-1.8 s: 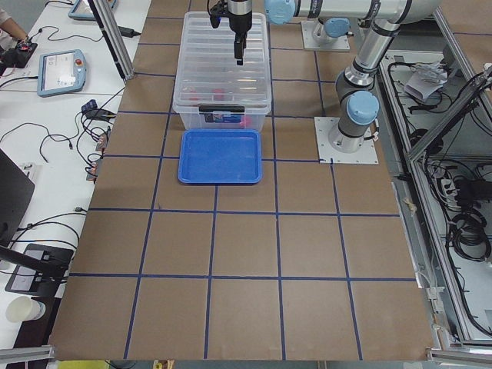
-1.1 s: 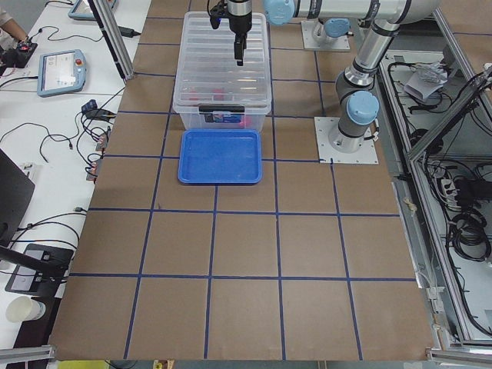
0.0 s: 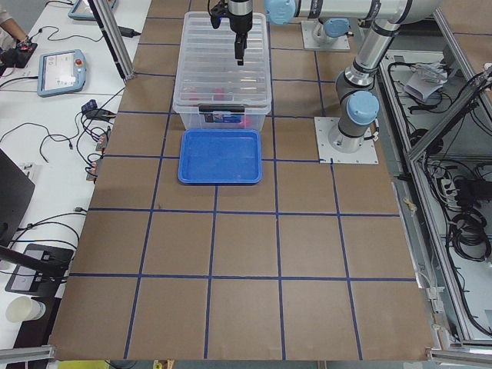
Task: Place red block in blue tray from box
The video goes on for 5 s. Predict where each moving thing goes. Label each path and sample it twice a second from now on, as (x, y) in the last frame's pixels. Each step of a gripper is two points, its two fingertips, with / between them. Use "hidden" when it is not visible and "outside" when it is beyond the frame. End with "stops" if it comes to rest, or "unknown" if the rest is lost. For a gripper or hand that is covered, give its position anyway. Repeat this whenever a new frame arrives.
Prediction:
clear plastic box lid: (223, 59) (223, 59) (223, 59) (223, 58) (223, 58) (224, 50) (224, 40) (225, 33) (225, 28) stops
robot's left gripper: (241, 66)/(244, 50) (241, 66)/(244, 51) (240, 67)/(243, 51) (240, 66)/(243, 51) (240, 66)/(243, 51) (240, 65)/(243, 50) (240, 65)/(243, 49) (240, 65)/(243, 49) (240, 65)/(243, 49) (240, 68)/(243, 52) (226, 80)/(230, 65)
robot's right gripper: outside (233, 4)/outside (228, 8)/outside (223, 17)/(224, 7) (222, 17)/(223, 7) (222, 11)/(222, 1) (222, 4)/outside outside outside outside outside

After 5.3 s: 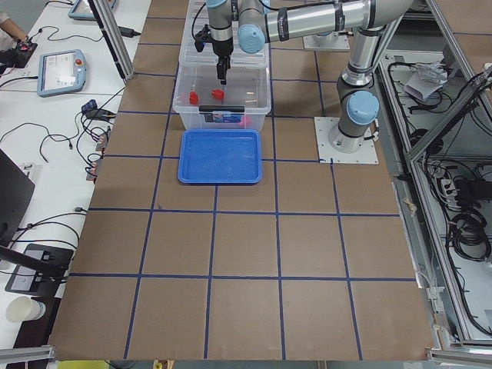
robot's left gripper: (224, 86)/(227, 71) (222, 98)/(223, 83) (222, 105)/(222, 92) (223, 112)/(223, 99) (221, 113)/(221, 100) (224, 117)/(224, 104) (225, 121)/(225, 108) (225, 123)/(225, 111) (223, 120)/(223, 114) (220, 112)/(220, 107) (220, 99)/(221, 94)

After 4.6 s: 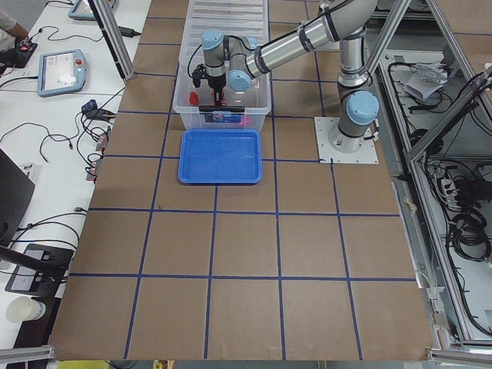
clear plastic box lid: (226, 25) (226, 25) (226, 25) (226, 25) (226, 25) (226, 25) (226, 25) (226, 28) (225, 31) (225, 35) (224, 45)
red block: (220, 103) (218, 99) (216, 95) (216, 105) (216, 133) (218, 152) (221, 158) stops
robot's left gripper: (220, 111)/(220, 106) (220, 97)/(220, 92) (218, 96)/(218, 90) (218, 124)/(218, 117) (215, 149)/(217, 142) (218, 159)/(220, 152) (214, 146)/(219, 128) (218, 89)/(222, 73) (229, 54)/(232, 40) (230, 49)/(232, 35) (230, 58)/(232, 43)
robot's right gripper: outside outside outside outside outside outside outside outside outside outside (225, 7)/outside

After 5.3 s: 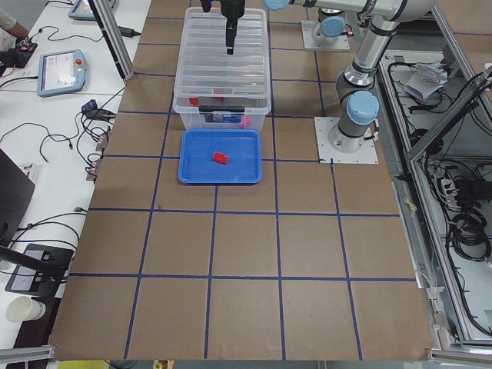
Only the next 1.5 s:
robot's right gripper: (225, 10)/(226, 0) (225, 15)/(227, 4) (224, 14)/(226, 4) outside

